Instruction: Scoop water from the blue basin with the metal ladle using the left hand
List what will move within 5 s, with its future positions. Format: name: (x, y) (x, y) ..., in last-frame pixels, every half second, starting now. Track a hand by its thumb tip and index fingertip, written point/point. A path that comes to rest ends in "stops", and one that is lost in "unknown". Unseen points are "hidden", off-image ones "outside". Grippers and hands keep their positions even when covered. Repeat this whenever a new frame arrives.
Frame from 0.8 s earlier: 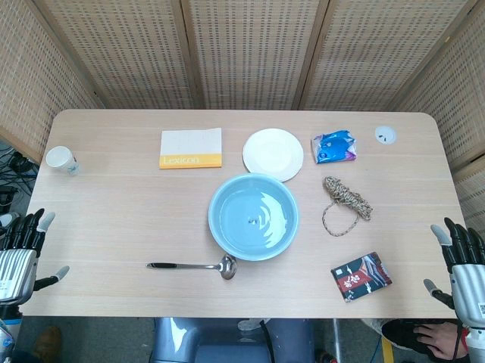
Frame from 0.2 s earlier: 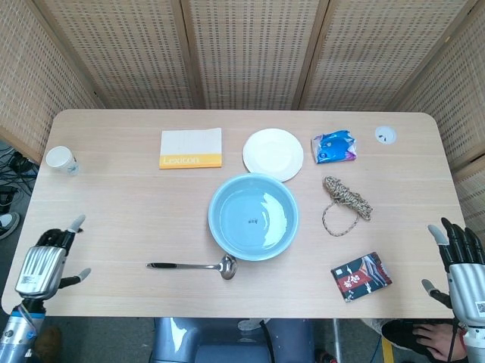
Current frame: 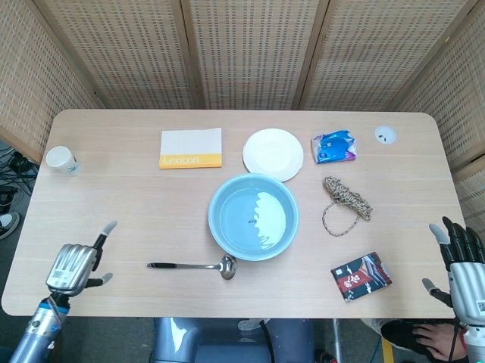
metal ladle with black handle: (192, 266) (192, 266) (192, 266) (192, 266) (192, 266) (192, 266) (192, 265) (185, 264) (185, 253) (215, 224) (233, 211)
left robot hand: (111, 275)/(116, 222) (153, 281)/(162, 253) (163, 275)/(167, 257) (168, 273)/(174, 256) (171, 272)/(176, 257) (173, 271)/(177, 257) (170, 267)/(174, 253) (161, 263)/(166, 250) (160, 249)/(165, 235) (188, 220)/(194, 205) (208, 206)/(214, 192)
right robot hand: (424, 279)/(430, 225) (424, 279)/(430, 224) (424, 279)/(430, 224) (425, 279)/(431, 224) (426, 279)/(433, 224) (427, 279)/(433, 224) (427, 279)/(433, 224) (424, 279)/(430, 224) (424, 278)/(431, 222) (433, 273)/(443, 218) (436, 270)/(448, 215)

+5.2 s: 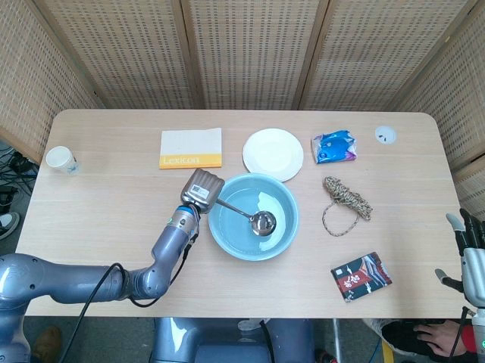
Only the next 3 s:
left robot hand: (213, 203)/(218, 191) (225, 200)/(231, 190) (230, 202)/(237, 191) (227, 201)/(234, 190) (222, 202)/(228, 190) (217, 198)/(223, 186) (218, 197)/(225, 184)

